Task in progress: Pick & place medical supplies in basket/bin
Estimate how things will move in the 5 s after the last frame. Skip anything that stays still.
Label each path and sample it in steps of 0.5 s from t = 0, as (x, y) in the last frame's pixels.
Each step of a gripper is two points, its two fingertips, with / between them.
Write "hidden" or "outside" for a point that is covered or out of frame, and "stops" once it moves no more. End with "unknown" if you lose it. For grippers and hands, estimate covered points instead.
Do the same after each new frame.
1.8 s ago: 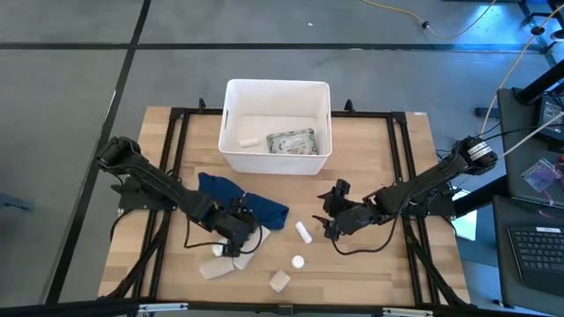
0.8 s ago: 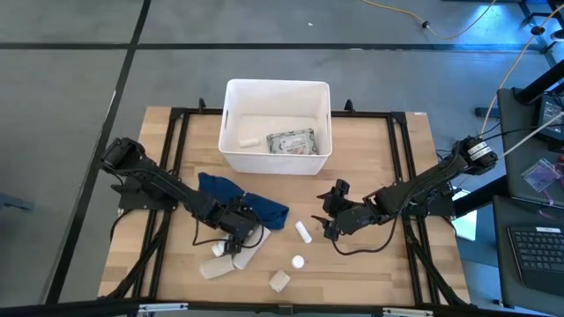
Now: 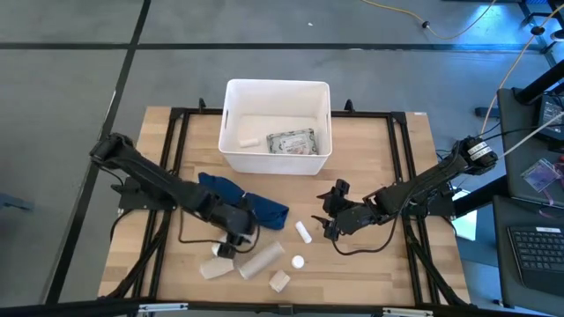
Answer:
small white sachet: (249, 238) (272, 144) (285, 132) (293, 141) (295, 144) (293, 143) (292, 143) (292, 143) (292, 143) hidden hidden
slim white tube: (303, 232) (303, 232) (303, 232) (303, 232) (303, 232) (303, 232) (303, 231) (302, 228) (301, 225) (285, 194) (258, 145)
long gauze roll: (262, 260) (268, 269) stops
robot's left gripper: (255, 232)/(252, 240) (272, 136)/(275, 145) (289, 123)/(292, 129) (295, 136)/(297, 142) (294, 140)/(297, 146) (295, 126)/(297, 134) (271, 130)/(272, 133) (246, 144)/(246, 144) (228, 161)/(228, 161) (222, 176)/(222, 176) (224, 183)/(224, 183)
robot's right gripper: (312, 215)/(317, 197) (312, 215)/(317, 197) (312, 215)/(317, 197) (312, 215)/(317, 197) (312, 215)/(317, 197) (310, 216)/(316, 198) (304, 229)/(309, 212) (302, 236)/(307, 221) (303, 230)/(306, 221) (303, 215)/(304, 213) (268, 156)/(269, 153)

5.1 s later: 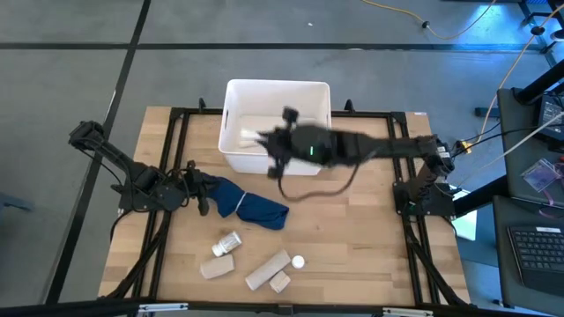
slim white tube: (253, 136) (248, 117) (247, 127) (248, 129) (248, 137) stops
labelled white pill bottle: (227, 244) (227, 244) (227, 244) (227, 244) (227, 244) (227, 244) (227, 244) (227, 244) (228, 246) (229, 253) (231, 255)
robot's left gripper: (224, 182)/(224, 183) (224, 184)/(224, 185) (224, 184)/(224, 184) (224, 184)/(224, 184) (226, 188)/(227, 192) (229, 206)/(225, 217) (237, 232)/(231, 244) (234, 227)/(233, 239) (231, 235)/(233, 245) (231, 246)/(233, 256) (235, 248)/(236, 259)
robot's right gripper: (257, 139)/(258, 135) (247, 114)/(247, 111) (247, 129)/(248, 127) (250, 135)/(251, 132) (249, 137)/(252, 129) (249, 125)/(252, 113) (269, 166)/(270, 151) (302, 196)/(307, 181) (313, 195)/(319, 182) stops

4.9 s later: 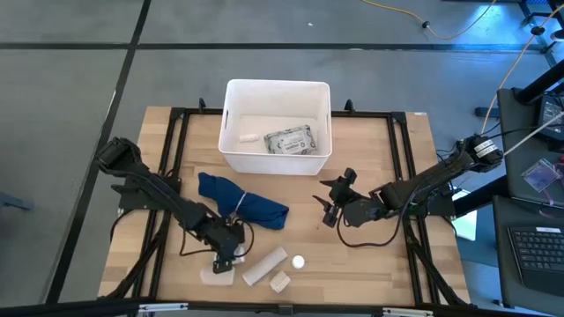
labelled white pill bottle: (231, 255) (231, 255) (230, 255) (230, 254) (230, 254) (234, 254) (271, 226) (289, 124) (284, 135) (287, 147) (287, 148)
robot's left gripper: (235, 248)/(236, 259) (236, 248)/(236, 259) (237, 244)/(237, 260) (234, 246)/(234, 263) (235, 246)/(235, 262) (235, 253)/(234, 264) (277, 217)/(272, 231) (287, 115)/(288, 128) (293, 131)/(293, 141) (291, 146)/(292, 155) (294, 137)/(294, 149)

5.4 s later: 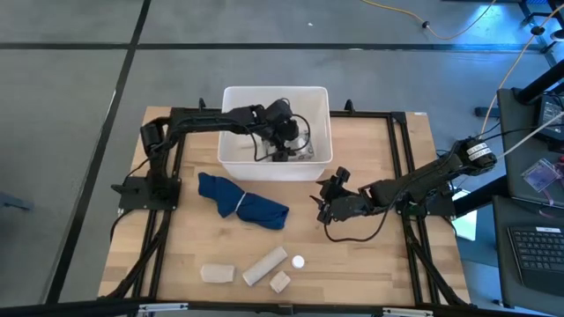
small white bottle: (298, 262) (298, 262) (298, 262) (298, 262) (298, 262) (298, 262) (298, 262) (298, 262) (299, 242) (300, 223) (303, 142)
robot's left gripper: (296, 143)/(296, 155) (294, 146)/(295, 158) (295, 147)/(297, 158) (294, 143)/(296, 158) (297, 130)/(299, 146) (292, 119)/(293, 137) (259, 142)/(257, 164) (243, 153)/(240, 174) (238, 168)/(233, 190) (225, 183)/(218, 204) (223, 193)/(215, 213)
robot's right gripper: (310, 195)/(316, 182) (310, 195)/(316, 182) (310, 195)/(316, 182) (303, 212)/(306, 198) (302, 225)/(302, 210) (306, 242)/(305, 226) (299, 264)/(297, 249) (295, 270)/(292, 255) (294, 264)/(293, 254) (296, 230)/(296, 218) (293, 137)/(298, 127)

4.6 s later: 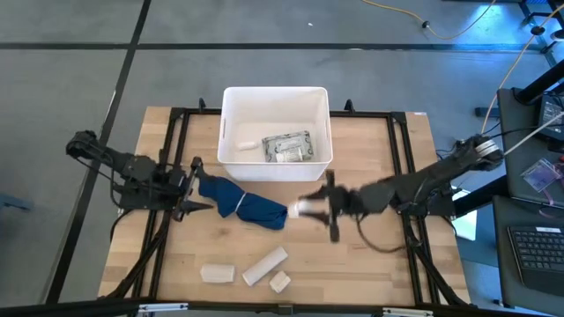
labelled white pill bottle: (289, 156) (289, 156) (288, 157) (281, 162) (280, 162) stops
small white bottle: (299, 209) (304, 125) hidden hidden hidden hidden (311, 161) stops
robot's left gripper: (222, 186)/(215, 206) (222, 193)/(214, 213) (224, 197)/(215, 217) (224, 198)/(216, 217) (224, 199)/(216, 217) (224, 199)/(216, 217) (224, 199)/(216, 216) (227, 203)/(219, 220) (232, 225)/(226, 244) (228, 263)/(222, 282) (220, 261)/(218, 279)
robot's right gripper: (298, 214)/(298, 202) (295, 130)/(300, 121) (297, 146)/(301, 139) (300, 154)/(303, 147) (299, 156)/(302, 149) (296, 165)/(300, 153) (287, 149)/(293, 134) (306, 224)/(307, 206) (309, 224)/(312, 206) (308, 215)/(313, 197) (308, 215)/(313, 197)

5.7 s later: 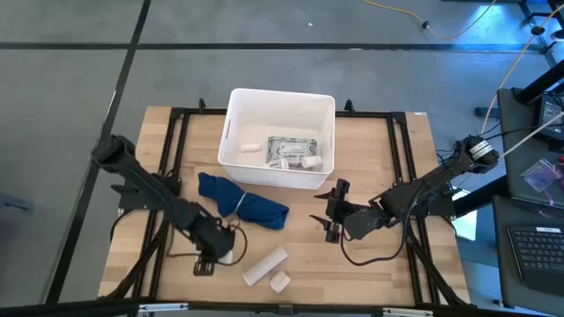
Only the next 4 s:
medium gauze roll: (220, 256) (246, 175) (257, 128) hidden hidden hidden hidden (260, 117) hidden
robot's left gripper: (218, 254)/(216, 262) (260, 177)/(261, 186) (254, 127)/(257, 134) (259, 122)/(261, 129) (251, 122)/(251, 130) (251, 116)/(253, 127) (250, 102)/(253, 113) (259, 116)/(261, 126) (250, 121)/(252, 130)

